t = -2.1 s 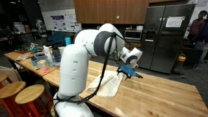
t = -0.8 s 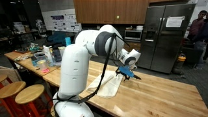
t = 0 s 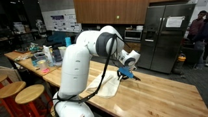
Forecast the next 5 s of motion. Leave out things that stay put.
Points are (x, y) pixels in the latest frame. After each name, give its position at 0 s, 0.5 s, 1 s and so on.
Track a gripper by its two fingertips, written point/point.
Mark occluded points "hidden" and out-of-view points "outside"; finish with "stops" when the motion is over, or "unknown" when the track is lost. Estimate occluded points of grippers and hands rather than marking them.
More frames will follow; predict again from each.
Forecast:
cream cloth: (105, 84) (105, 84) (105, 84) (103, 83) (98, 83) (91, 82) (84, 86) stops
gripper: (120, 81)/(118, 80) (119, 80)/(119, 80) (119, 79)/(119, 78) (117, 75)/(116, 75) (106, 72)/(106, 72) (94, 68)/(94, 68) (88, 75)/(88, 75) (88, 79)/(88, 79) (90, 79)/(88, 79) (90, 76)/(85, 75) (88, 73)/(82, 71)

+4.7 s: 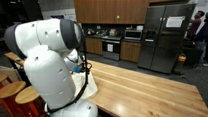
gripper: (89, 74)/(83, 72) (87, 75)/(81, 73) (86, 80)/(80, 78) (89, 84)/(82, 82) (94, 83)/(89, 81) (99, 78)/(95, 75) (94, 80)/(89, 76) (90, 78)/(84, 75) (88, 75)/(81, 72) (86, 82)/(79, 79) (87, 87)/(80, 84)

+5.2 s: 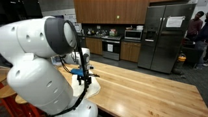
cream cloth: (86, 86) (86, 86) (91, 83) (97, 78) (99, 78) stops
gripper: (88, 88)/(81, 85) (89, 88)/(84, 87) (93, 83)/(93, 83) (100, 76)/(99, 76) (103, 73)/(99, 71) (97, 76)/(93, 72) (96, 79)/(92, 75) (103, 79)/(100, 76) (103, 78)/(99, 74) (97, 78)/(91, 74) (96, 79)/(90, 76)

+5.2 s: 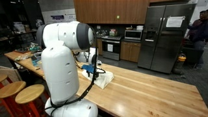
gripper: (95, 80)/(89, 77) (95, 81)/(92, 80) (99, 81)/(99, 81) (102, 80)/(101, 80) (103, 77)/(97, 77) (103, 76)/(95, 78) (103, 78)/(96, 79) (103, 81)/(102, 81) (109, 82)/(109, 82) (96, 84)/(92, 83) (91, 80)/(84, 76)

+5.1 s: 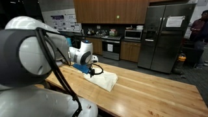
gripper: (91, 78)/(84, 74) (92, 71)/(86, 67) (92, 74)/(86, 70) (92, 75)/(86, 70) (91, 73)/(84, 69) (90, 72)/(83, 68) (90, 69)/(83, 67) (91, 68)/(84, 66) (89, 69)/(83, 67) (90, 70)/(84, 68) (91, 70)/(86, 69)

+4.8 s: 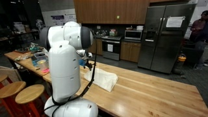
cream cloth: (102, 79) (102, 79) (102, 79) (102, 79) (102, 79) (102, 79) (101, 79) (94, 76) (88, 72) (88, 70) (91, 69)
gripper: (91, 70)/(85, 68) (91, 71)/(86, 69) (90, 71)/(87, 70) (90, 71)/(87, 70) (92, 71)/(87, 70) (92, 72)/(89, 71) (90, 72)/(90, 72) (84, 70)/(83, 70) (77, 63)/(77, 63) (78, 55)/(78, 54) (91, 56)/(90, 56)

